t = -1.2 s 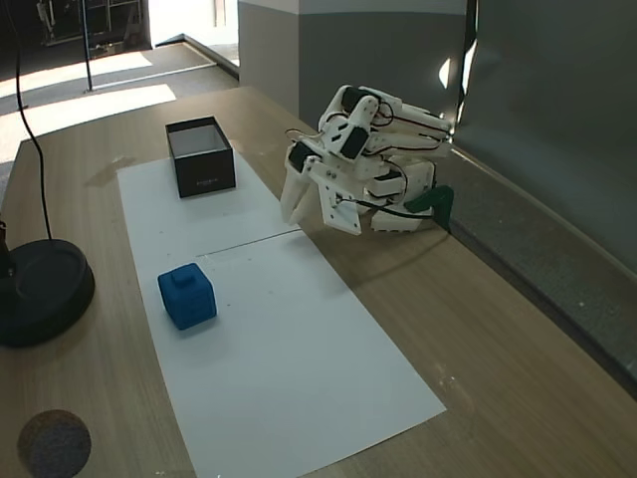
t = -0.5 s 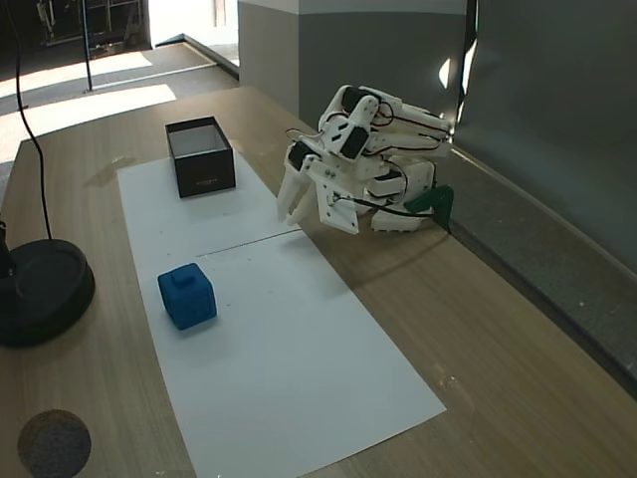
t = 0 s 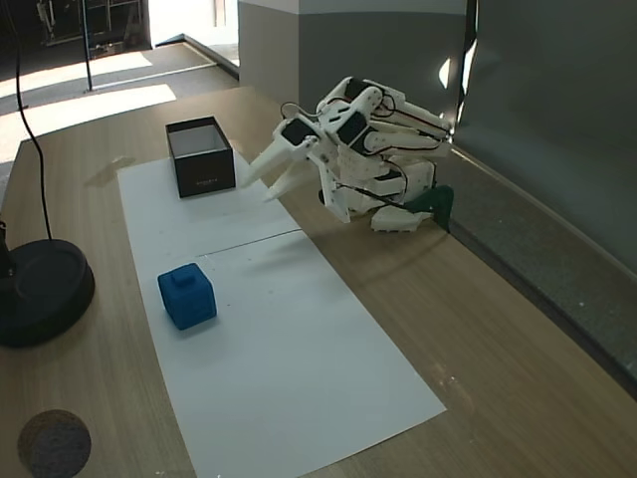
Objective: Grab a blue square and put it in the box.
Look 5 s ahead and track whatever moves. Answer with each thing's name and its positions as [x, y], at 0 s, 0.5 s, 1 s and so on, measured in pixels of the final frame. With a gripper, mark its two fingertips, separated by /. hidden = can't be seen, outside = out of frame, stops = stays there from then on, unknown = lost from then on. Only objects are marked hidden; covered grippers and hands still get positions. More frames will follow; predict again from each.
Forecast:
blue cube: [187, 296] [187, 296] [187, 296] [187, 296] [187, 296] [178, 184] [169, 72] [192, 117] [199, 136] [191, 143] [186, 145]
gripper: [260, 202]/[244, 188] [251, 174]/[217, 152] [239, 212]/[186, 214] [223, 265]/[166, 283] [217, 287]/[164, 307] [198, 259]/[168, 267] [178, 75]/[158, 64] [200, 118]/[180, 112] [208, 130]/[182, 123] [174, 94]/[172, 93] [219, 54]/[219, 54]

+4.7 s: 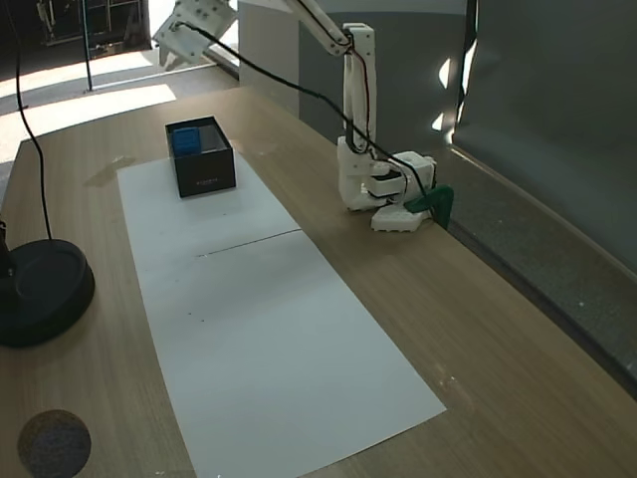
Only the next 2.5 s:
gripper: [162, 68]/[162, 68] [251, 65]/[251, 65] [273, 92]/[273, 92] [271, 112]/[271, 112] [273, 113]/[273, 113] [265, 157]/[265, 157]

